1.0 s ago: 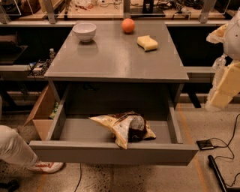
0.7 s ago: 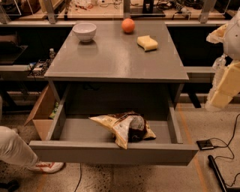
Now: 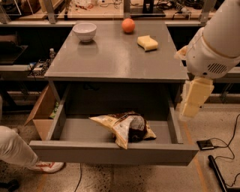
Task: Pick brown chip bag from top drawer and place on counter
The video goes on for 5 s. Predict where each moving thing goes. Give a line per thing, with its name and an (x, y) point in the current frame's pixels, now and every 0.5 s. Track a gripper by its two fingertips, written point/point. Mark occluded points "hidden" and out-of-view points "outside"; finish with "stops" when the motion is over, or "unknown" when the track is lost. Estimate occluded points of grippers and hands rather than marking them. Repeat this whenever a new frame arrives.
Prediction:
brown chip bag: (126, 128) (126, 128) (126, 128) (126, 128) (126, 128) (126, 128) (125, 129) (125, 128) (126, 128) (128, 117) (132, 108)
robot gripper: (185, 118)/(176, 56) (164, 142)/(153, 84) (156, 150)/(144, 93) (147, 147)/(132, 95) (139, 145)/(123, 97) (132, 143)/(116, 99) (127, 141)/(114, 106) (124, 136)/(117, 118) (126, 128)/(123, 122) (134, 114)/(131, 108) (138, 103)/(136, 97)

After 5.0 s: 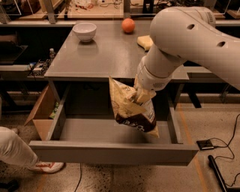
brown chip bag: (132, 108) (133, 90) (130, 60) (127, 37) (123, 38) (116, 41) (111, 45) (110, 49) (109, 52) (110, 53) (111, 54)
robot gripper: (138, 103)/(136, 97) (137, 85)/(134, 79) (133, 52)/(130, 46) (130, 27)/(127, 22) (125, 29)/(122, 24) (118, 33)/(116, 28) (112, 38)/(110, 33) (108, 43)/(106, 39) (104, 48)/(102, 44) (105, 50)/(102, 43) (108, 53)/(100, 42)

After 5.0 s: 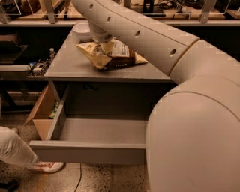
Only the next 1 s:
robot gripper: (108, 53)/(100, 42) (117, 61)/(101, 35) (129, 61)/(109, 30)

